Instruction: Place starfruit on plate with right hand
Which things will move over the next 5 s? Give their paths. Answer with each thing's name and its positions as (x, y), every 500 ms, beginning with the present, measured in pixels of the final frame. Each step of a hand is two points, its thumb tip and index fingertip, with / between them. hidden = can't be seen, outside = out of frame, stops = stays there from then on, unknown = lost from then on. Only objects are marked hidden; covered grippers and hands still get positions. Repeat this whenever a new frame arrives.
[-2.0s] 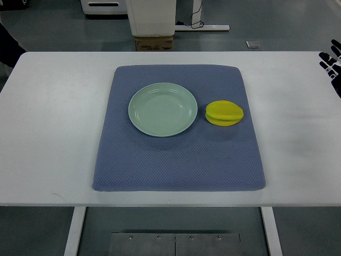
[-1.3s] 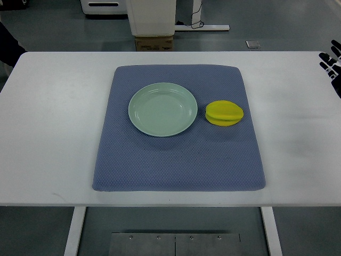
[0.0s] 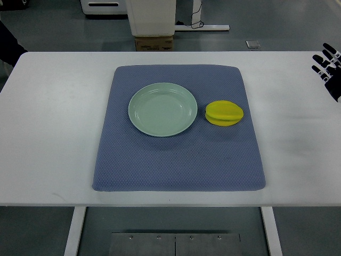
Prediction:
black and white robot hand: (313, 56)/(324, 44) (313, 57)/(324, 45) (296, 70)/(305, 53) (274, 89)/(280, 66) (253, 109)/(255, 79) (233, 125)/(233, 90) (223, 125)/(221, 91) (224, 122)/(221, 93) (222, 123)/(218, 96) (221, 123)/(216, 99) (220, 122)/(215, 102)

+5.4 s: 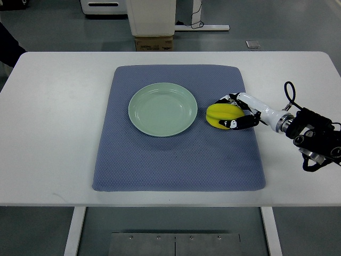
yellow starfruit: (225, 116) (233, 106) (241, 99) (256, 95) (277, 77) (255, 53) (209, 53) (171, 84) (159, 106) (162, 110) (165, 113)
black and white robot hand: (220, 122)/(214, 105) (227, 112)/(222, 94) (234, 105)/(230, 87) (249, 100)/(245, 82) (269, 82)/(266, 65) (248, 59)/(246, 39) (203, 61)/(200, 38) (168, 92)/(160, 71) (156, 112)/(147, 93) (158, 116)/(149, 98) (161, 120)/(151, 99)

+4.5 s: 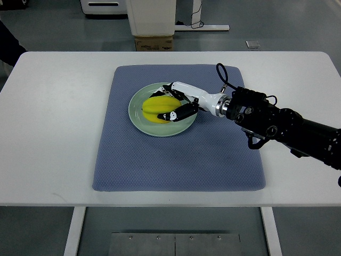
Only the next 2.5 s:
yellow starfruit: (162, 110) (165, 113) (165, 121) stops
black and white robot hand: (158, 116)/(149, 98) (161, 120)/(151, 99) (162, 110)/(156, 74) (196, 83)/(199, 54) (231, 74)/(240, 51) (251, 72)/(264, 54)

